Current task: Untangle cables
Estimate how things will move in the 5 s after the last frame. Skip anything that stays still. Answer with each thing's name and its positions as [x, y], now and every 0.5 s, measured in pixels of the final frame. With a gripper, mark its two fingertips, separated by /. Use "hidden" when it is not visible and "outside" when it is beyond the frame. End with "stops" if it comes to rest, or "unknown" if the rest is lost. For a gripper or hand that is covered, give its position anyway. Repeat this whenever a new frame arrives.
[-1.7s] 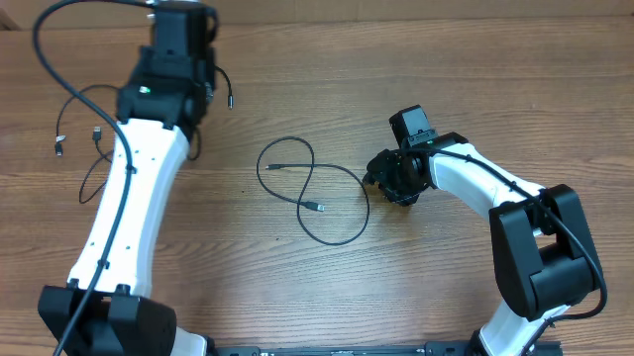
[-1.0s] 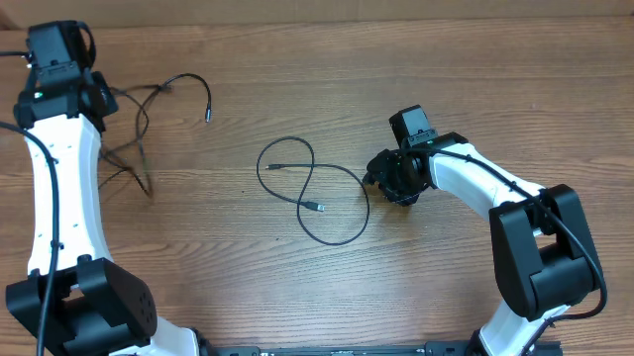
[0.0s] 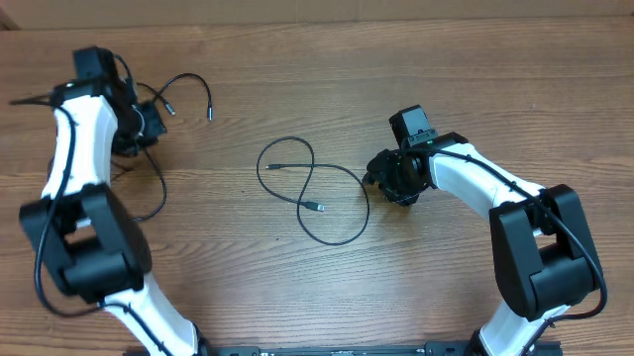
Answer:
long thick black cable: [137, 138] [124, 143] [102, 149] stops
robot's left gripper: [158, 143]/[158, 143] [157, 172]/[157, 172] [116, 190]/[117, 188] [135, 159]/[136, 157] [219, 142]/[219, 142] [292, 171]/[296, 171] [299, 181]/[316, 178] [303, 170]/[309, 168] [294, 199]/[299, 198] [296, 192]/[298, 192] [283, 208]/[305, 202]
robot's right gripper: [368, 181]/[387, 193] [368, 181]/[388, 193] [368, 181]/[388, 193] [368, 180]/[388, 193] [364, 176]/[392, 194] [360, 171]/[396, 194] [388, 162]/[422, 188] [423, 156]/[456, 185] stops

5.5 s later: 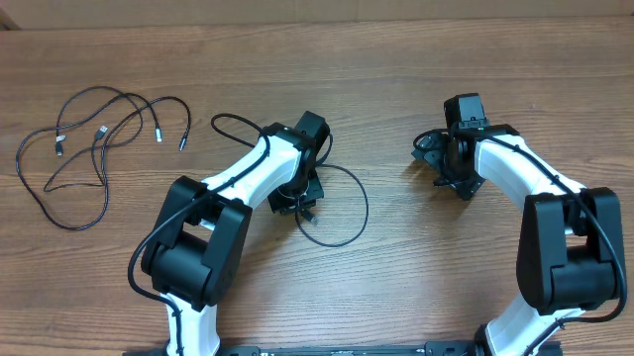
short black USB cable: [311, 190] [310, 192] [312, 182] [311, 174] [309, 173] [314, 183] [315, 185] [315, 185] [315, 185] [314, 189] [310, 206]
robot's left gripper: [293, 211]/[301, 208] [297, 212]/[297, 212] [303, 199]/[303, 199] [306, 175]/[306, 175] [300, 172]/[300, 172] [296, 183]/[305, 182] [296, 177]/[315, 174] [328, 160]/[345, 158] [361, 154]/[361, 154] [356, 182]/[356, 182] [339, 213]/[339, 213]

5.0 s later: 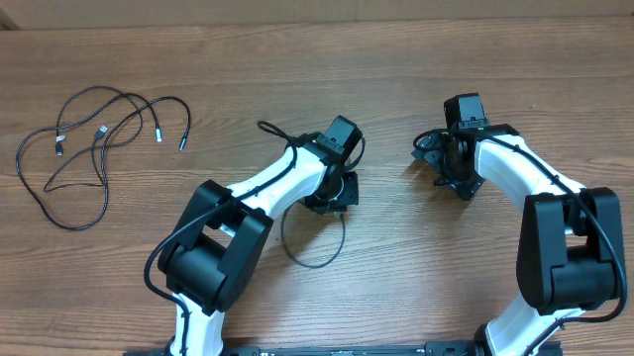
short black USB cable: [311, 206] [299, 210] [291, 206] stops
robot's left gripper: [340, 210]/[340, 210] [311, 243]/[312, 243] [300, 235]/[301, 235] [287, 205]/[306, 203] [291, 200]/[307, 198] [293, 193]/[310, 191] [287, 188]/[306, 184] [287, 182]/[308, 178] [286, 191]/[306, 187] stops

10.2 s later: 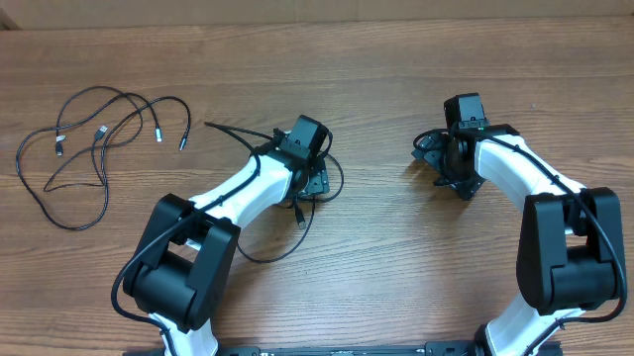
robot's left gripper: [282, 187]/[316, 180] [283, 183]/[327, 173] [289, 191]/[334, 183] [307, 187]/[319, 184] [293, 202]/[315, 193] [293, 200]/[305, 194] [298, 196]/[298, 195] [286, 202]/[286, 202] [294, 192]/[294, 191] [302, 204]/[311, 203] [302, 202]/[317, 200]

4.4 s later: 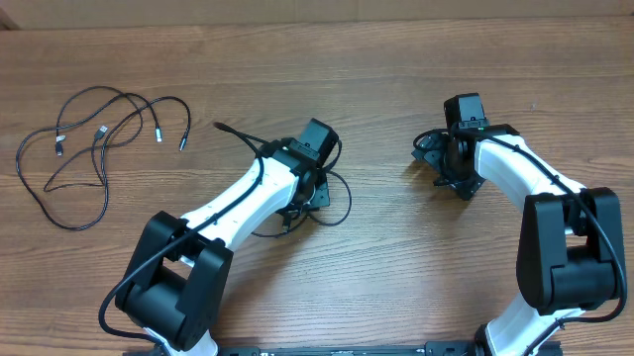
short black USB cable: [298, 202] [300, 202] [301, 202] [299, 195] [270, 167] [184, 133] [124, 117] [147, 130] [150, 137] stops
robot's left gripper: [303, 203]/[308, 202] [301, 202]/[316, 200] [305, 208]/[310, 207] [304, 192]/[304, 192] [248, 135]/[248, 135] [123, 53]/[123, 53] [95, 85]/[96, 85] [126, 102]/[137, 99] [166, 119]/[214, 106] [182, 152]/[229, 140] [197, 158]/[242, 145]

